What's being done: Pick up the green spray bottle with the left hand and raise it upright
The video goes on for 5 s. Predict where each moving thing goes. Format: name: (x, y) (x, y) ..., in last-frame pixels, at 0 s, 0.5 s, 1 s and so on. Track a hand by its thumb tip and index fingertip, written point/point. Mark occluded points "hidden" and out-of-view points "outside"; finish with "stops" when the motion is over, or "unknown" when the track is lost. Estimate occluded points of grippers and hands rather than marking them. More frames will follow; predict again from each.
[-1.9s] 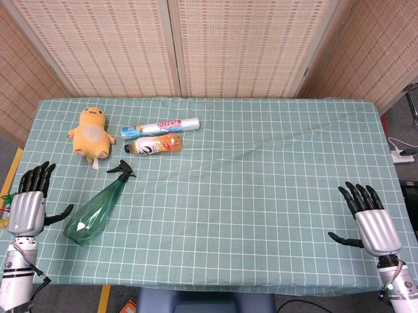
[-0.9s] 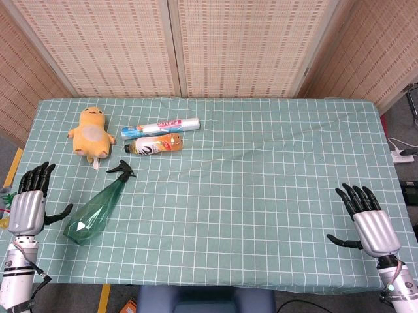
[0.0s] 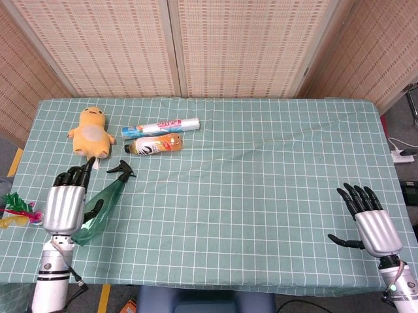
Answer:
left hand: (102, 200)/(94, 156) (121, 194)/(118, 155) (118, 190)/(116, 150) (130, 185)/(129, 152) (124, 183)/(116, 148) (126, 185)/(111, 155) (123, 185)/(106, 158) (121, 187)/(104, 159) (123, 190)/(106, 163) (123, 192)/(106, 166) (123, 190)/(110, 170)

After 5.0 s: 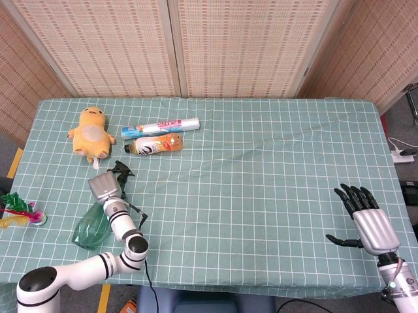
green spray bottle: (101, 212) (110, 204) (117, 185) (124, 175) (130, 167) (118, 159) (114, 158) (114, 163) (114, 167) (114, 170) (111, 172)
left hand: (123, 190)/(110, 170) (132, 185)/(120, 164) (128, 170)/(116, 150) (126, 163)/(111, 142) (128, 159)/(109, 136) (117, 153)/(96, 131) (113, 154)/(93, 131) (113, 158)/(94, 135) (112, 161)/(93, 139) (112, 165)/(92, 142) (108, 168)/(85, 144)

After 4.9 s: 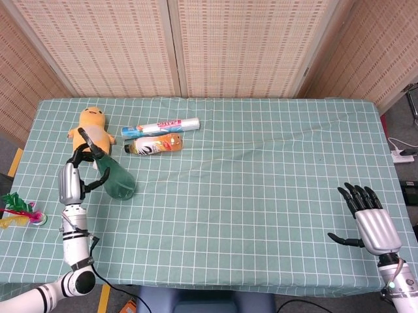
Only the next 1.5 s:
green spray bottle: (112, 171) (106, 177) (108, 176) (109, 175)
left hand: (108, 168)/(88, 145) (104, 172)/(72, 140) (94, 175)/(61, 142) (86, 177)/(52, 144)

